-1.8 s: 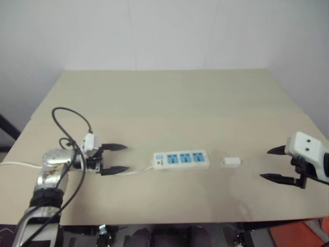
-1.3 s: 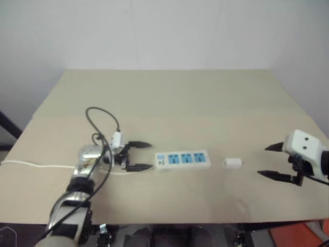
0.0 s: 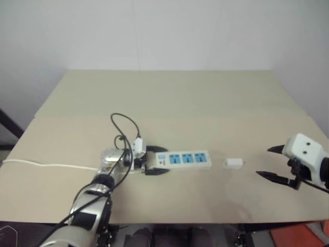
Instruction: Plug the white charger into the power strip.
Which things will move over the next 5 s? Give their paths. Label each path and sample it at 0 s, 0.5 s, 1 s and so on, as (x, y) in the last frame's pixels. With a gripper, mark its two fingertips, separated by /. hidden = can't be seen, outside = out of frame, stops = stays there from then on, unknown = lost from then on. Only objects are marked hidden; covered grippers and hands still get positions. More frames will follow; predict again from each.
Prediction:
white charger: (232, 163) (232, 163) (232, 163) (232, 163) (232, 163) (231, 162) (215, 150) (184, 142) (170, 145) (172, 148) (172, 149)
right gripper: (267, 150)/(256, 172) (265, 150)/(254, 172) (242, 150)/(237, 170) (228, 151)/(227, 171) (226, 154)/(226, 173) (225, 157)/(224, 170) (209, 147)/(208, 154) (179, 134)/(177, 141) (166, 136)/(163, 144) (167, 140)/(164, 148) (168, 140)/(165, 148)

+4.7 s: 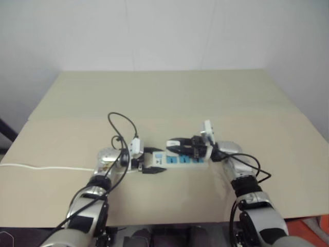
white charger: (173, 148) (172, 149) (171, 150) (171, 151) (170, 151) (168, 152) (167, 153) (166, 153) (167, 153) stops
right gripper: (169, 140)/(166, 148) (167, 140)/(164, 149) (167, 142)/(164, 150) (166, 143)/(163, 151) (165, 144)/(162, 152) (163, 145)/(160, 153) (163, 146)/(160, 154) (162, 146)/(159, 154) (162, 146)/(159, 154) (165, 144)/(162, 156) (167, 142)/(165, 157)

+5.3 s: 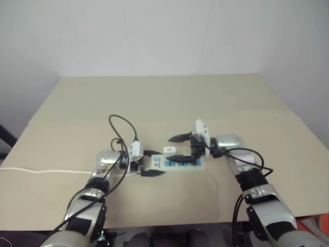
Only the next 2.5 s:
right gripper: (168, 140)/(166, 158) (167, 144)/(165, 155) stops

